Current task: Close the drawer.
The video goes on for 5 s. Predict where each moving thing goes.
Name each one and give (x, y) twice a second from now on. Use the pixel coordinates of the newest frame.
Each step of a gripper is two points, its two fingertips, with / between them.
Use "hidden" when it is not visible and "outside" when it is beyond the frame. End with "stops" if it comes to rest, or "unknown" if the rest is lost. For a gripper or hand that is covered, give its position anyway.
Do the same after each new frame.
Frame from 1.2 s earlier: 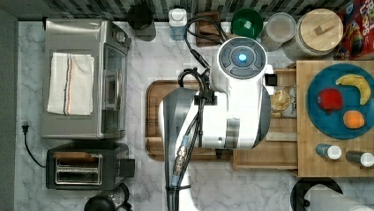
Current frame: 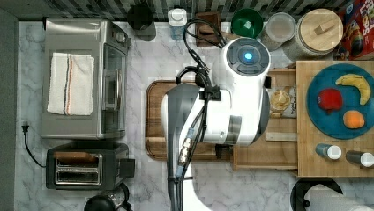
wooden drawer with black handle: (267, 118) (267, 118) (267, 118) (267, 118) (269, 118) (277, 118) (292, 118) (310, 118) (319, 118) stops
gripper: (222, 107)/(206, 90) (206, 101)/(188, 88) (186, 103)/(180, 101) (195, 107)/(190, 107) (211, 113)/(207, 113) (225, 114)/(221, 114) (241, 110)/(236, 111) (267, 113)/(262, 113) (282, 114)/(277, 114) stops

